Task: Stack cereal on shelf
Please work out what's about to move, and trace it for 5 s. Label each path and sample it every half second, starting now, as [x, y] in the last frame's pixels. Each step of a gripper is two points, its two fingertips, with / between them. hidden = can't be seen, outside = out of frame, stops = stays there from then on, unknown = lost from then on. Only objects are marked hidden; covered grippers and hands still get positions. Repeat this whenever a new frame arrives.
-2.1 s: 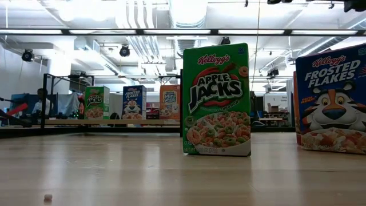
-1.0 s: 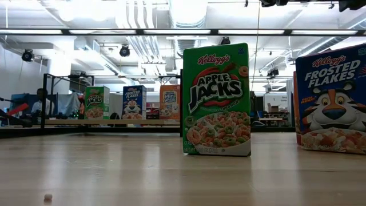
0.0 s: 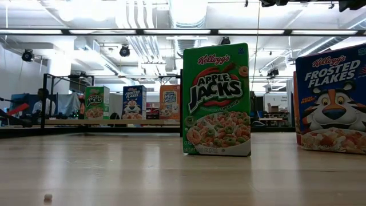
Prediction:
green Apple Jacks cereal box: hidden hidden hidden [74, 57] [112, 69] [108, 74] [99, 83] [94, 95] [94, 98] stops
robot's left gripper: outside outside outside [79, 35]/[76, 30] [120, 49]/[113, 50] [113, 59]/[108, 59] [106, 68]/[102, 68] [102, 82]/[97, 82] [101, 84]/[94, 84] [103, 75]/[97, 76] [128, 58]/[128, 58]
robot's right gripper: outside outside outside outside outside [243, 1]/[241, 2] [245, 12]/[243, 14] [249, 15]/[246, 18] stops

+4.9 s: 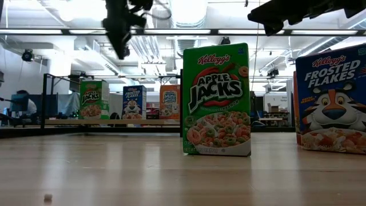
green Apple Jacks cereal box: [94, 100] [93, 100] [91, 100] [90, 100] [89, 100] [88, 100] [87, 100] [86, 100] stops
robot's left gripper: [121, 60]/[119, 60] [125, 70]/[126, 71] [112, 94]/[114, 97] [106, 98]/[107, 100] [107, 85]/[107, 87] [100, 87]/[100, 90] [99, 87]/[100, 90] [99, 87]/[99, 90] [99, 85]/[99, 88] [97, 85]/[98, 88] [113, 73]/[114, 74]

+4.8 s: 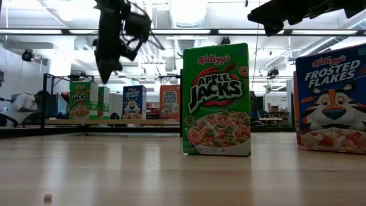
blue Frosted Flakes cereal box: hidden hidden hidden hidden hidden hidden hidden hidden hidden [190, 30] [156, 50]
robot's left gripper: [103, 81]/[104, 83] [137, 48]/[138, 47] [155, 15]/[154, 13] [158, 23]/[157, 22] [156, 23]/[156, 22] [140, 15]/[139, 13] outside outside stops
robot's right gripper: [248, 15]/[246, 18] [248, 17]/[246, 20] [241, 35]/[240, 38] [236, 65]/[237, 67] [227, 68]/[228, 71] [213, 85]/[215, 86] [211, 96]/[212, 97] [211, 96]/[212, 97] [213, 68]/[215, 71] [195, 11]/[196, 17] [160, 31]/[163, 34]

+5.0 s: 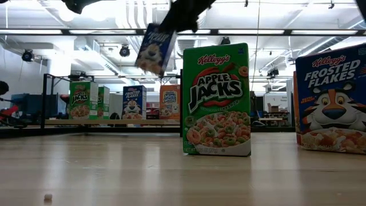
blue Frosted Flakes cereal box: [156, 50] [140, 79] [139, 90] [137, 96] [137, 98] [137, 98] [133, 98] [129, 99] stops
robot's left gripper: outside outside outside outside outside outside outside outside outside outside [123, 3]/outside
robot's right gripper: [160, 31]/[163, 34] [141, 62]/[145, 63] [139, 76]/[142, 76] [133, 79]/[138, 79] [137, 59]/[142, 60] [149, 72]/[150, 72] [147, 85]/[147, 85] [139, 80]/[139, 80] [141, 70]/[141, 70] [166, 50]/[167, 50] [204, 42]/[204, 42]

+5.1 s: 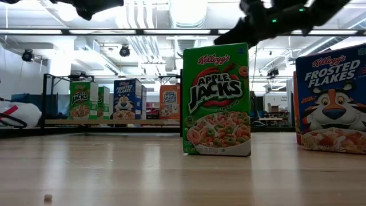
robot's left gripper: [124, 3]/outside [135, 10]/[135, 7] [131, 43]/[132, 42] [132, 57]/[133, 59] [136, 75]/[133, 76] [134, 80]/[131, 79] [134, 86]/[130, 86] [131, 86]/[128, 88] [133, 79]/[130, 79] [133, 77]/[130, 78] [138, 77]/[138, 78]
robot's right gripper: [211, 43]/[211, 43] [232, 41]/[232, 41] [245, 33]/[245, 33] [248, 32]/[248, 32] [248, 32]/[248, 32] [248, 35]/[248, 35] stops

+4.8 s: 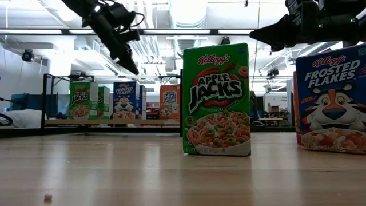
robot's left gripper: [138, 73]/[137, 74] [136, 80]/[136, 81] [138, 80]/[137, 80] [135, 80]/[135, 80] [131, 75]/[128, 75] [133, 83]/[128, 83] [132, 84]/[129, 83] [132, 75]/[130, 73] [118, 84]/[118, 84] [119, 81]/[119, 81] [121, 80]/[121, 80]

